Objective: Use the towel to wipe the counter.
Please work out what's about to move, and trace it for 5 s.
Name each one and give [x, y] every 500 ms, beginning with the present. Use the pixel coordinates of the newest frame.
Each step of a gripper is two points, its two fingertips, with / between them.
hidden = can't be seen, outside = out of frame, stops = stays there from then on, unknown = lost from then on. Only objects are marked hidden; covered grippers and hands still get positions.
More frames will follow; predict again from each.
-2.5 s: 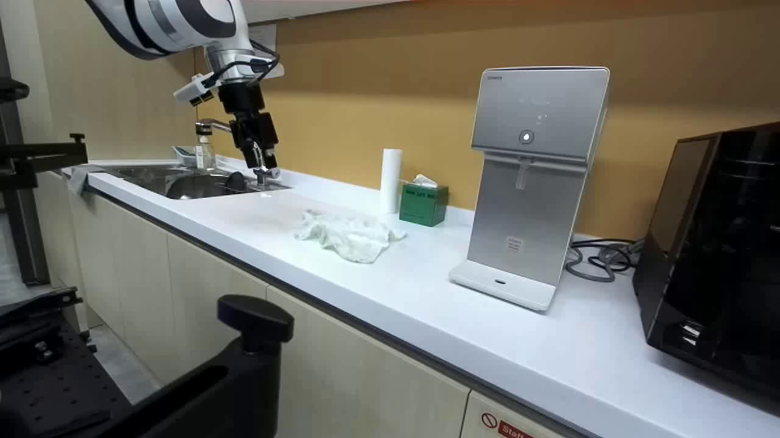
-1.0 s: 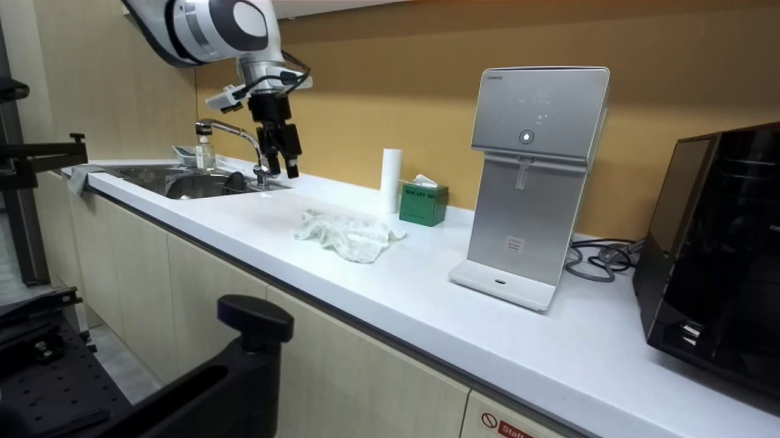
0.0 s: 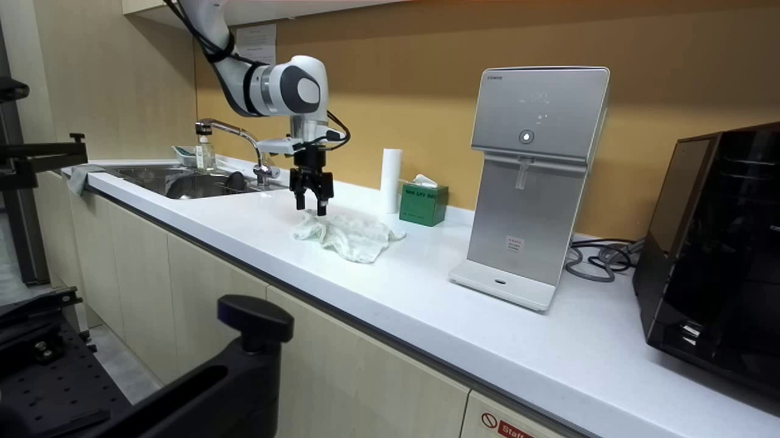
gripper: [322, 216]/[302, 210] [336, 224]/[315, 219] [331, 231]/[313, 226] [325, 235]/[317, 232] [327, 237]/[326, 237] [327, 244]/[327, 244] [315, 242]/[314, 242] [317, 250]/[316, 250] [327, 247]/[326, 246] [337, 235]/[336, 234] [349, 224]/[348, 224]

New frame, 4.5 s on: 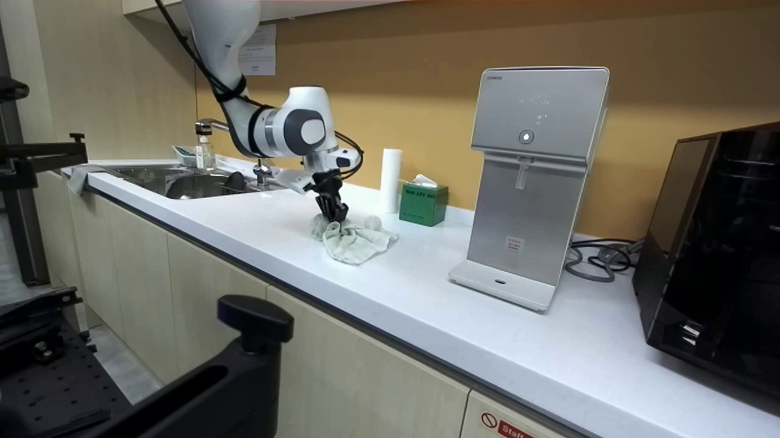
white-green towel: [352, 238] [357, 229] [358, 226] [366, 237] [374, 249] [375, 253] [372, 254] [367, 248] [362, 237] [358, 229] [356, 225]
gripper: [338, 234]/[337, 234] [349, 224]/[349, 223] [354, 222]/[353, 222] [358, 228]/[357, 228] [369, 252]/[368, 252] [353, 277]/[353, 277] [345, 263]/[344, 263] [348, 244]/[347, 244] [347, 230]/[346, 229] [345, 220]/[344, 220] [350, 220]/[340, 218]

